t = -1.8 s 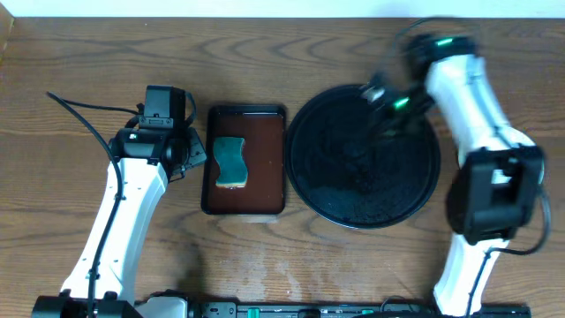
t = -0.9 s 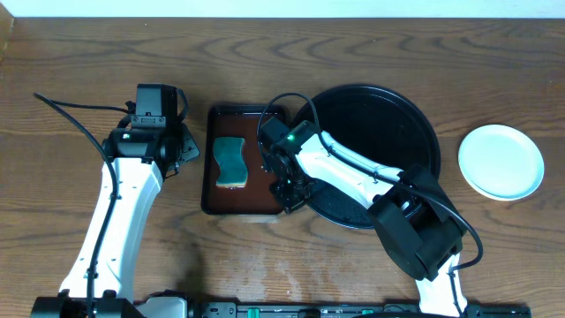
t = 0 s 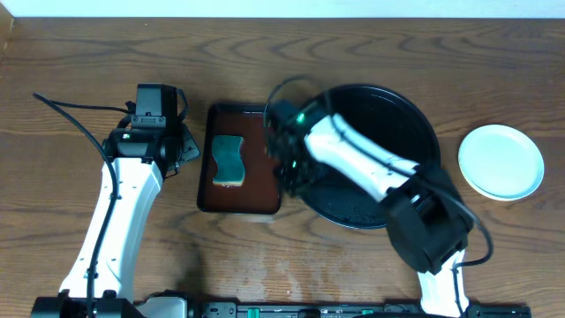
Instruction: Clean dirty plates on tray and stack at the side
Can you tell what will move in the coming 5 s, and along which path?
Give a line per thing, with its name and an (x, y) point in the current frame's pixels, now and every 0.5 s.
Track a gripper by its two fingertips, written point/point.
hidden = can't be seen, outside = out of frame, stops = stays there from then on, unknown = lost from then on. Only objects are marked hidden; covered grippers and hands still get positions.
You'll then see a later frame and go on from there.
robot's right gripper: (292, 193)/(295, 192) (390, 96)/(394, 96) (435, 85)/(435, 85) (423, 84)/(423, 84) (381, 14)/(381, 14) (343, 67)/(343, 67) (350, 76)/(350, 76) (351, 80)/(351, 80) (350, 81)/(350, 81) (351, 76)/(351, 76) (359, 80)/(359, 80)

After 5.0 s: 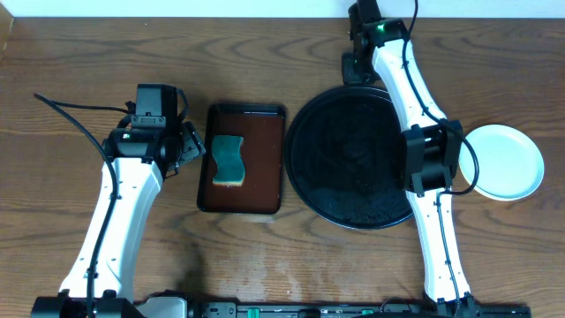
robot's right gripper: (359, 80)/(359, 80) (357, 74)/(357, 74) (360, 84)/(360, 84) (362, 72)/(362, 72) (356, 75)/(356, 75) (360, 83)/(360, 83) (369, 72)/(384, 73) (413, 32)/(460, 39) (413, 33)/(460, 40) (422, 6)/(480, 11) (520, 80)/outside

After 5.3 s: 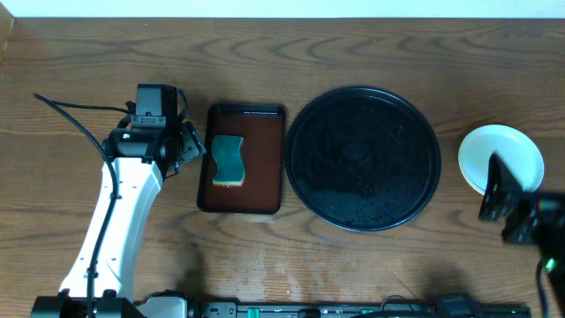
robot's left gripper: (154, 157)/(189, 143) (154, 157)/(189, 143) (154, 157)/(189, 143) (154, 157)/(189, 143) (154, 157)/(189, 143) (154, 157)/(189, 143) (154, 157)/(189, 143) (154, 157)/(189, 143) (154, 157)/(189, 143) (153, 156)/(188, 142) (123, 165)/(163, 145)
robot's right gripper: (492, 153)/outside (475, 159)/(543, 163) (437, 167)/(493, 167) (415, 180)/(463, 180) stops

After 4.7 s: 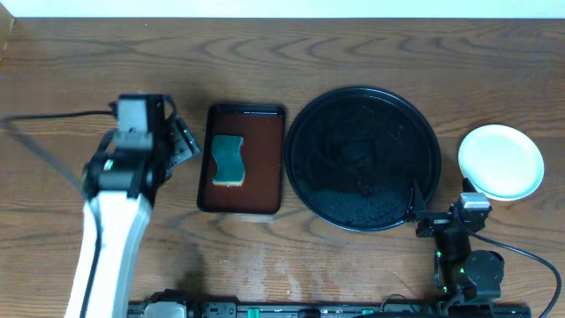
robot's left gripper: (143, 151)/(180, 135) (122, 178)/(158, 156) (106, 166)/(130, 154) (125, 174)/(147, 164) (149, 186)/(173, 172) (148, 186)/(183, 177) stops

